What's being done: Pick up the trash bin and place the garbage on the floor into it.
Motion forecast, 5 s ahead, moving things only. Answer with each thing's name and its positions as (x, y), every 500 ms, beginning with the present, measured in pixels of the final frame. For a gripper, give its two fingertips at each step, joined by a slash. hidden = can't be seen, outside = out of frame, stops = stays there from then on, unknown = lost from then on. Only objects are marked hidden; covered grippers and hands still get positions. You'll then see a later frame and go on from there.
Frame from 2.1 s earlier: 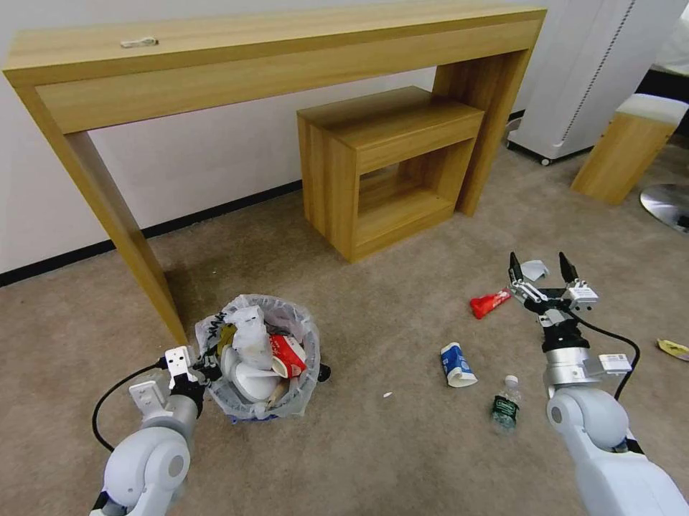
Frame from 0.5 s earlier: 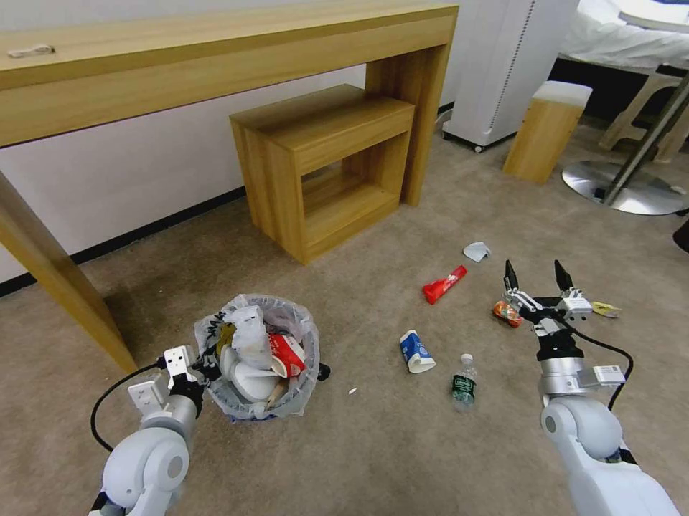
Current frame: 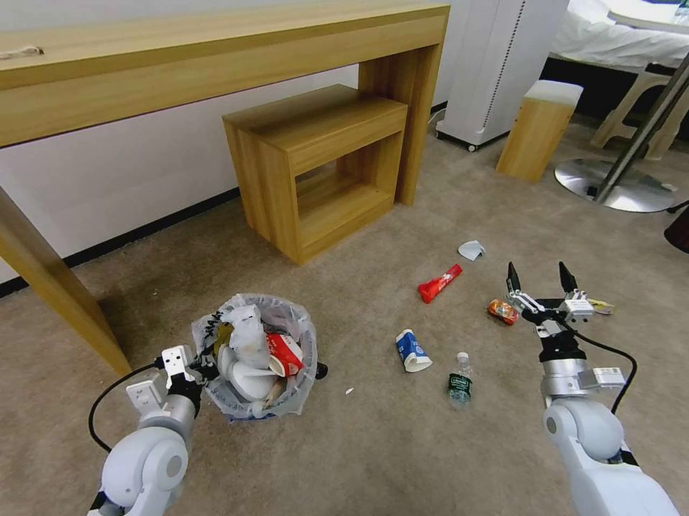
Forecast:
clear plastic bottle with green label: (460, 382) (465, 403) (470, 425) (476, 446) stops
blue and white paper cup: (412, 352) (415, 370) (418, 388) (421, 406) stops
robot's right gripper: (562, 265)/(511, 265) (561, 268)/(511, 268) (559, 269)/(509, 269) (558, 273)/(509, 272) (564, 285)/(516, 283) (562, 308)/(518, 303) (541, 352)/(500, 351) (534, 403)/(492, 405) (529, 423)/(488, 425) (519, 431)/(479, 433) (514, 440)/(474, 439)

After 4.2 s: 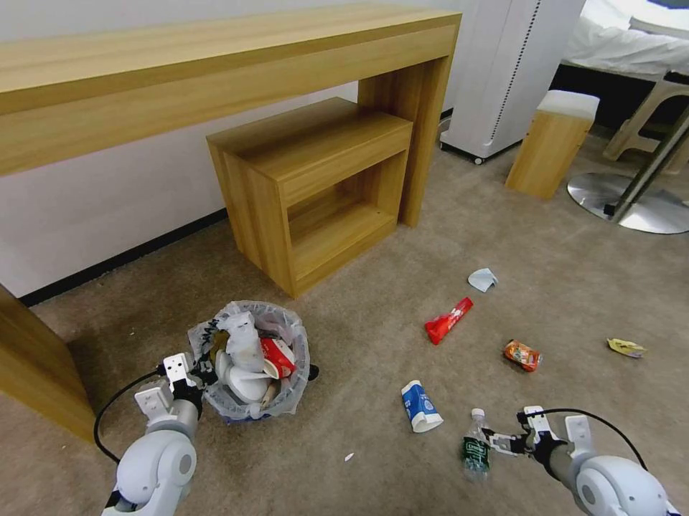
clear plastic bottle with green label: (476, 446) (476, 446) (476, 446) (476, 446) (476, 446) (477, 446) (478, 445) (479, 435) (480, 424) (469, 372) (442, 346)
robot's right gripper: (525, 427)/(484, 429) (518, 436)/(478, 436) (512, 443)/(472, 441) (505, 445)/(466, 442) (499, 448)/(460, 445) (495, 449)/(458, 445) (490, 446)/(464, 444) (484, 443)/(473, 442) (484, 431)/(479, 431) (468, 367)/(464, 368) (440, 348)/(436, 351)

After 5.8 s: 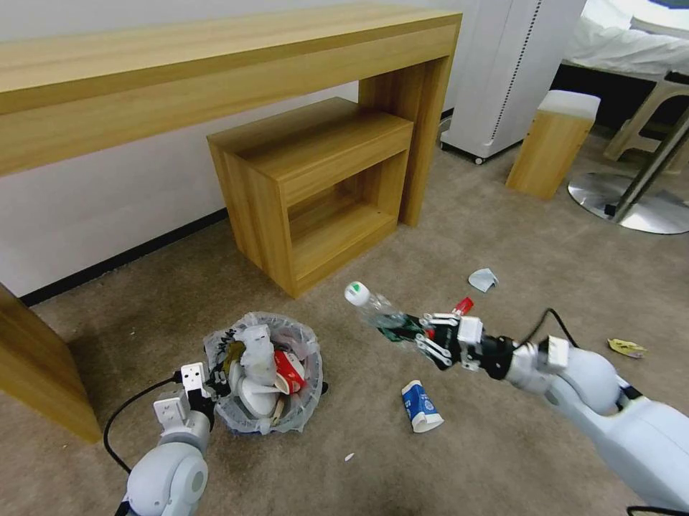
trash bin with plastic liner: (265, 373) (272, 374) (279, 375) (280, 372) (277, 367) (279, 364) (286, 365) (290, 368) (287, 365) stops
clear plastic bottle with green label: (389, 319) (363, 314) (337, 309) (297, 315) (255, 329) (245, 348) (254, 350) (262, 352) (273, 366) (280, 371) (283, 370)
robot's left gripper: (222, 364)/(222, 364) (230, 366)/(230, 366) (237, 360)/(237, 360) (237, 354)/(237, 354) (235, 349)/(235, 349) (238, 346)/(238, 346) (243, 347)/(243, 347) (246, 345)/(246, 345) (244, 343)/(244, 343) (239, 344)/(239, 344) (238, 350)/(239, 350)
robot's right gripper: (384, 319)/(383, 324) (345, 310)/(344, 315) (334, 308)/(333, 313) (301, 319)/(300, 325) (252, 342)/(251, 349) (248, 352)/(247, 358) (254, 354)/(253, 360) (261, 355)/(260, 360) (271, 341)/(266, 368) (281, 323)/(273, 382) (309, 256)/(286, 304)

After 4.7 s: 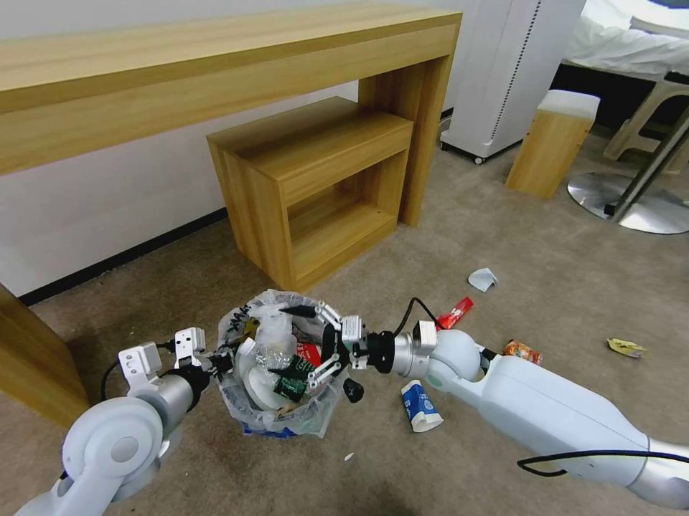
robot's right gripper: (285, 306)/(273, 365) (334, 237)/(306, 276) (414, 255)/(382, 275) (418, 313)/(386, 330) (435, 366)/(402, 385) (451, 388)/(419, 409) (446, 397)/(415, 418) (437, 390)/(408, 407) (449, 395)/(421, 410) (448, 398)/(421, 413) (441, 402)/(416, 416)

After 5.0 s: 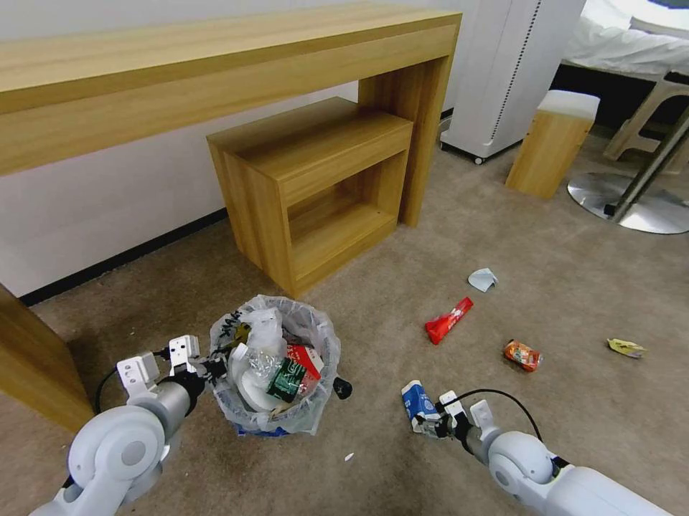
blue and white paper cup: (421, 406) (420, 406) (420, 406) (421, 406) (415, 388) (404, 357) (374, 302) (335, 284) (291, 308) (282, 339) (276, 361)
robot's right gripper: (441, 402)/(416, 416) (437, 405)/(412, 418) (432, 403)/(411, 414) (424, 408)/(421, 410) (422, 407)/(422, 407) (406, 359)/(406, 359) (386, 311)/(386, 312) (352, 291)/(352, 291) (313, 321)/(313, 321) (300, 360)/(300, 360) (298, 373)/(298, 374)

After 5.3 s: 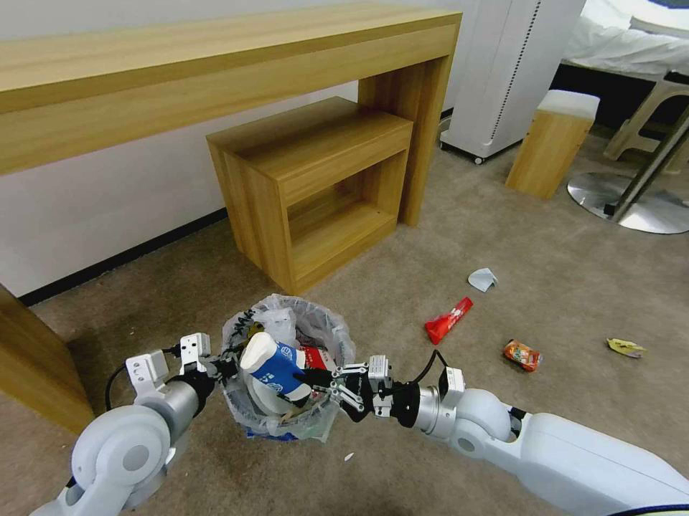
blue and white paper cup: (278, 367) (291, 391) (290, 388) (288, 386) stops
robot's right gripper: (298, 374)/(297, 379) (302, 360)/(291, 393) (322, 321)/(303, 369) (367, 241)/(336, 269) (459, 230)/(422, 240) (505, 246)/(462, 254) (513, 249)/(468, 258) stops

